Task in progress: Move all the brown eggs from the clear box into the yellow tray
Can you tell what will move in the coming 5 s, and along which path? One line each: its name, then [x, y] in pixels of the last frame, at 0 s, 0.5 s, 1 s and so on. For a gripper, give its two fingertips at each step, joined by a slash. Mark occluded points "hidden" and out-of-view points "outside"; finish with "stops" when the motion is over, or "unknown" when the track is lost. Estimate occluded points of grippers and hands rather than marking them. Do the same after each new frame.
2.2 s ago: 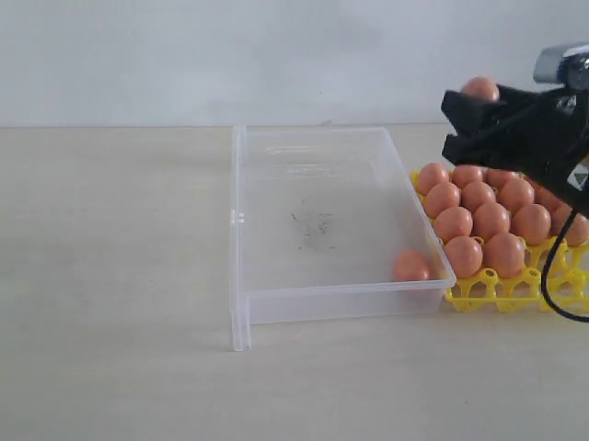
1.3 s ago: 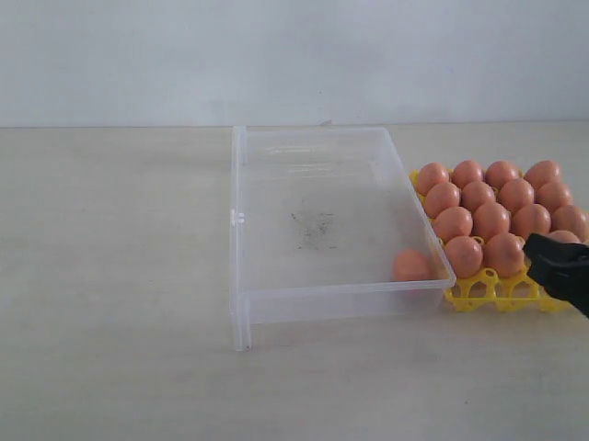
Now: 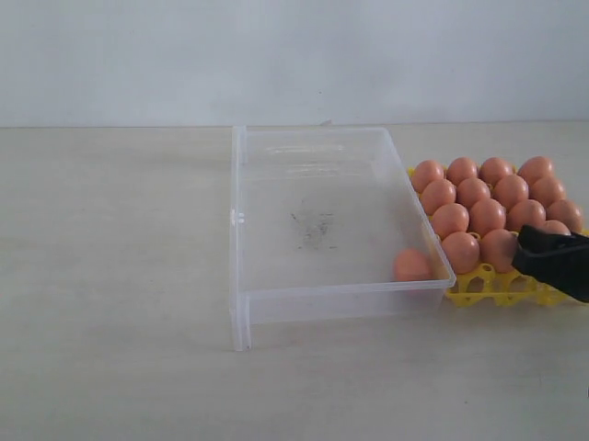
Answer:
brown egg: [411, 268] [411, 268] [411, 268] [411, 268] [411, 268] [411, 268] [411, 268] [411, 268] [411, 268] [416, 277] [421, 279]
clear plastic box: [331, 230] [331, 230] [331, 230] [331, 230] [331, 230] [331, 230] [331, 230] [331, 230] [331, 230] [341, 230] [345, 231]
robot's right gripper: [526, 233]/[559, 237] [525, 233]/[567, 240] [547, 206]/outside [504, 134]/[518, 133] [338, 196]/[366, 188] [403, 118]/[403, 118] [385, 218]/[390, 216] [361, 257]/[398, 246] [386, 259]/[422, 244] [388, 287]/[425, 273] [397, 292]/[429, 280]

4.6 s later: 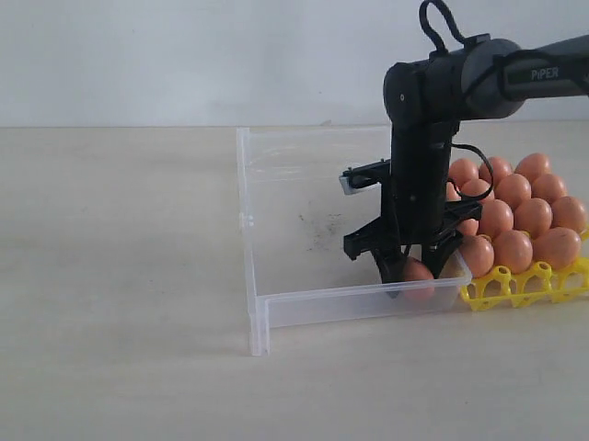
brown egg: [417, 279] [421, 278] [432, 195] [439, 144] hidden [572, 203] hidden hidden hidden hidden hidden
robot's right gripper: [391, 291]/[428, 277] [395, 291]/[427, 278] [348, 144]/[380, 133] [524, 174]/[569, 183] [569, 197]/outside [584, 212]/outside outside [576, 225]/outside [566, 220]/outside [566, 223]/outside [567, 229]/outside

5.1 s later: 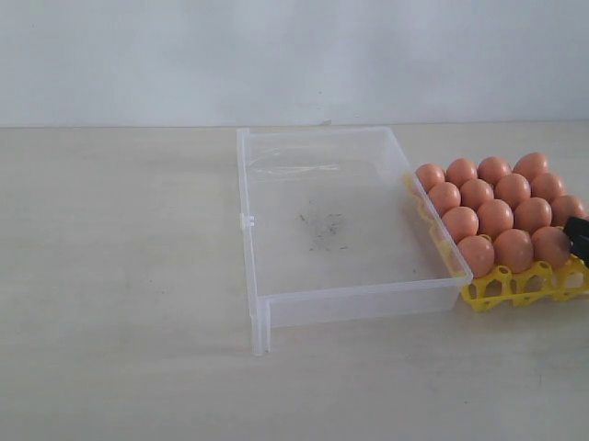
brown egg: [552, 247] [549, 247] [540, 248] stops
brown egg: hidden [587, 236] [582, 242] [580, 245] stops
clear plastic box: [344, 231] [342, 231] [334, 231] stops
robot's right gripper: [568, 229]/outside [561, 230]/outside [551, 241]/outside [553, 241]/outside [558, 236]/outside [561, 220]/outside [559, 200]/outside outside outside stops

